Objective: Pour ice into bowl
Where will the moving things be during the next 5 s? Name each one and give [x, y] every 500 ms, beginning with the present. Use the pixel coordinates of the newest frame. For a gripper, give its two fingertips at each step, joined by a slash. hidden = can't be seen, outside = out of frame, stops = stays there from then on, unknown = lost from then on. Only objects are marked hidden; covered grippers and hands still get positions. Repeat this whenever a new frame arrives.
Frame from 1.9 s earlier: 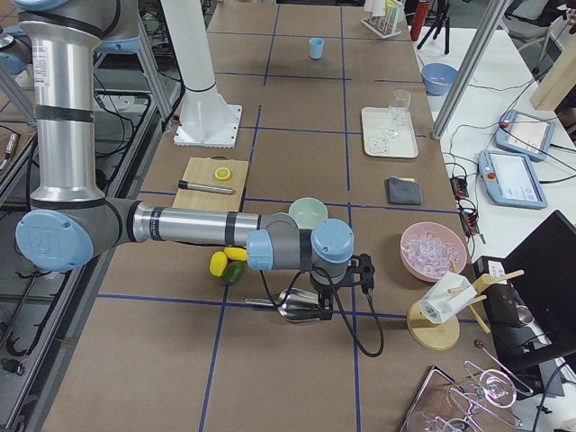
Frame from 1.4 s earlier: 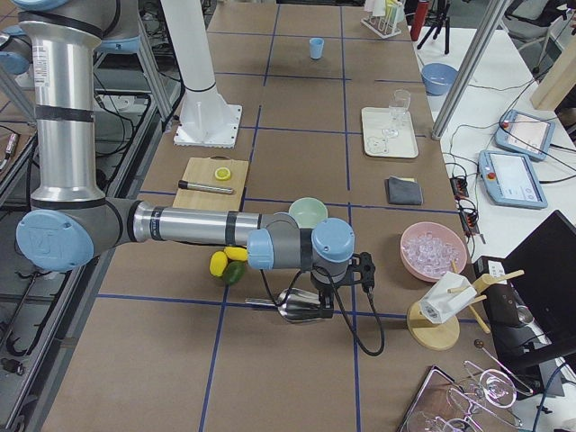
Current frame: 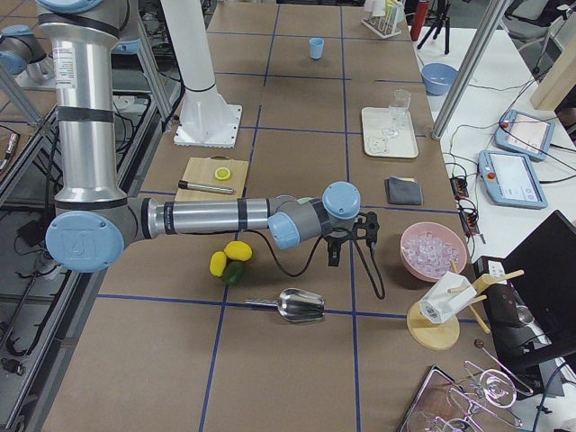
pale green bowl: [308, 214] [308, 214] [308, 214] [308, 214] [308, 214] [311, 198] [315, 175] [318, 143] [316, 126] [314, 109] [312, 100]
robot's left gripper: outside/[321, 3] [312, 12]/[311, 19] [310, 13]/[309, 20] [309, 11]/[308, 19] [309, 12]/[308, 19] [308, 13]/[307, 21] [304, 13]/[303, 21] [299, 23]/[300, 31] [297, 31]/[298, 39] [301, 35]/[302, 43] [304, 37]/[305, 45]
robot's right gripper: [333, 231]/[332, 259] [329, 221]/[326, 246] [313, 212]/[310, 236] [301, 219]/[299, 241] [300, 227]/[299, 235] [303, 221]/[303, 223] [310, 189]/[310, 190] [309, 148]/[309, 149] [305, 118]/[305, 119] [312, 109]/[312, 110] [309, 109]/[308, 110]

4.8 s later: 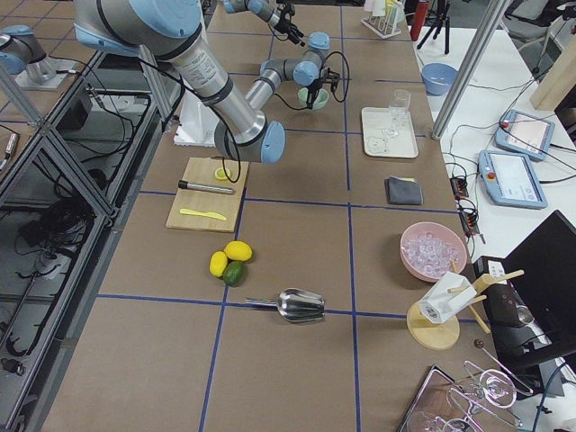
light blue cup: hidden hidden hidden hidden [316, 49] [316, 49] [316, 49] [317, 47] [321, 42] [325, 36] [329, 42]
robot's left gripper: [303, 36]/[304, 45] [305, 37]/[306, 46] [306, 41]/[307, 50] [308, 44]/[309, 54] [310, 43]/[311, 53] [314, 43]/[316, 53] [316, 42]/[319, 52] [319, 43]/[321, 53] [324, 43]/[325, 51] [331, 36]/[330, 44] [335, 41]/[332, 49]
robot's right gripper: [310, 108]/[310, 108] [307, 110]/[307, 111] [308, 102]/[305, 111] [308, 93]/[304, 107] [312, 91]/[308, 105] [320, 100]/[316, 115] [323, 108]/[320, 124] [323, 112]/[321, 128] [324, 112]/[321, 128] [321, 113]/[319, 130] [317, 116]/[315, 133]

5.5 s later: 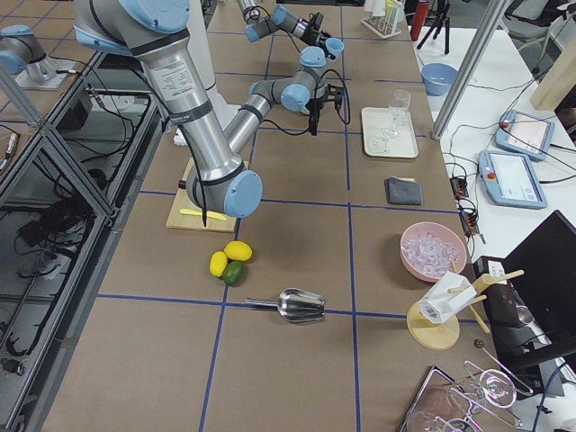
light blue cup: [332, 48] [325, 57] [318, 66] [313, 68] [314, 67] [315, 66] [316, 64] [318, 62] [318, 58] [315, 57] [312, 56]
robot's left gripper: [338, 48]/[335, 58] [331, 56]/[327, 68] [324, 62]/[319, 76] [322, 62]/[317, 76] [323, 63]/[318, 75] [324, 63]/[319, 74] [325, 61]/[321, 69] [326, 59]/[322, 67] [326, 57]/[322, 66] [325, 55]/[320, 64] [323, 58]/[316, 69]

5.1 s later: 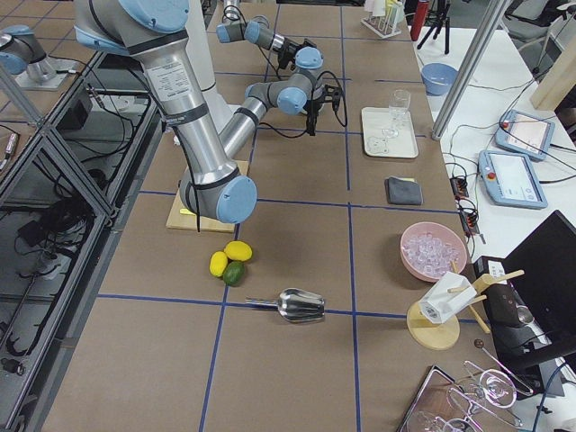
light blue cup: [311, 56] hidden hidden [308, 42] [310, 41] [313, 40] [315, 42] [317, 44] stops
robot's left gripper: [323, 58]/[316, 70] [322, 54]/[315, 67] [318, 42]/[312, 54] [315, 42]/[309, 52] [317, 40]/[313, 48] [318, 39]/[317, 46] [318, 42]/[318, 47] [321, 43]/[321, 49] stops

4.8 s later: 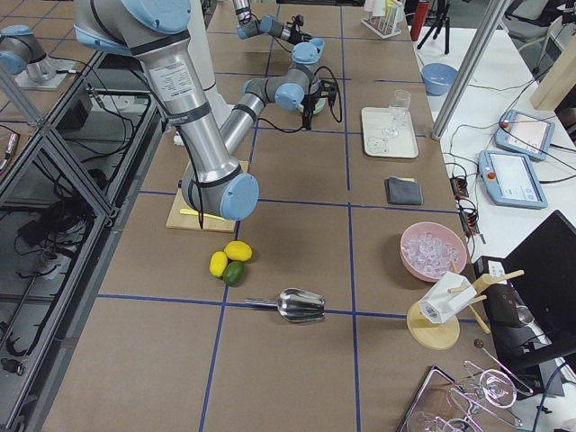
pale green bowl: [311, 103] [311, 103] [311, 103] [311, 103] [311, 103] [311, 103] [311, 103] [311, 102] [311, 102] [319, 104] [328, 111]
robot's left gripper: [319, 43]/[319, 51] [316, 44]/[316, 51] [311, 40]/[310, 47] [306, 35]/[303, 43] [306, 29]/[302, 36] [314, 23]/[310, 33] [321, 21]/[316, 33] [327, 12]/[321, 23] [331, 14]/[325, 25] [337, 8]/[330, 19] outside/[330, 7]
robot's right gripper: [312, 111]/[309, 129] [312, 111]/[308, 129] [312, 110]/[308, 128] [307, 110]/[303, 127] [308, 104]/[305, 121] [313, 98]/[309, 114] [314, 101]/[311, 116] [310, 106]/[307, 120] [308, 113]/[307, 115] [311, 103]/[311, 104] [325, 123]/[325, 124]

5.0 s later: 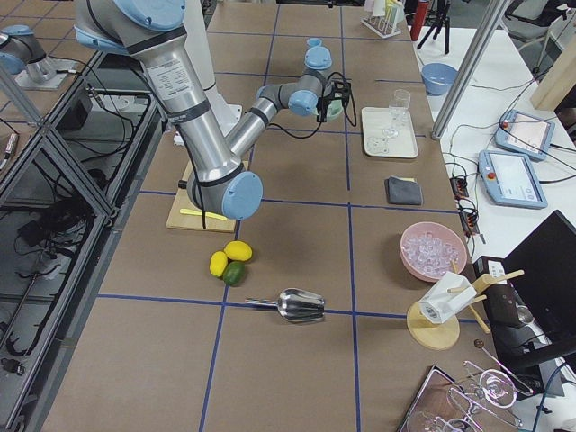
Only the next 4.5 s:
pale green bowl: [328, 107] [321, 152] [314, 197] [310, 215] [308, 227] [306, 235] hidden hidden hidden hidden
robot's right gripper: [323, 120]/[323, 121] [332, 165]/[332, 166] [315, 214]/[315, 215] [308, 238]/[308, 240] [306, 244]/[306, 245] [307, 237]/[307, 252] [312, 243]/[316, 268] [310, 268]/[317, 297] [306, 274]/[310, 306] [305, 276]/[308, 308]

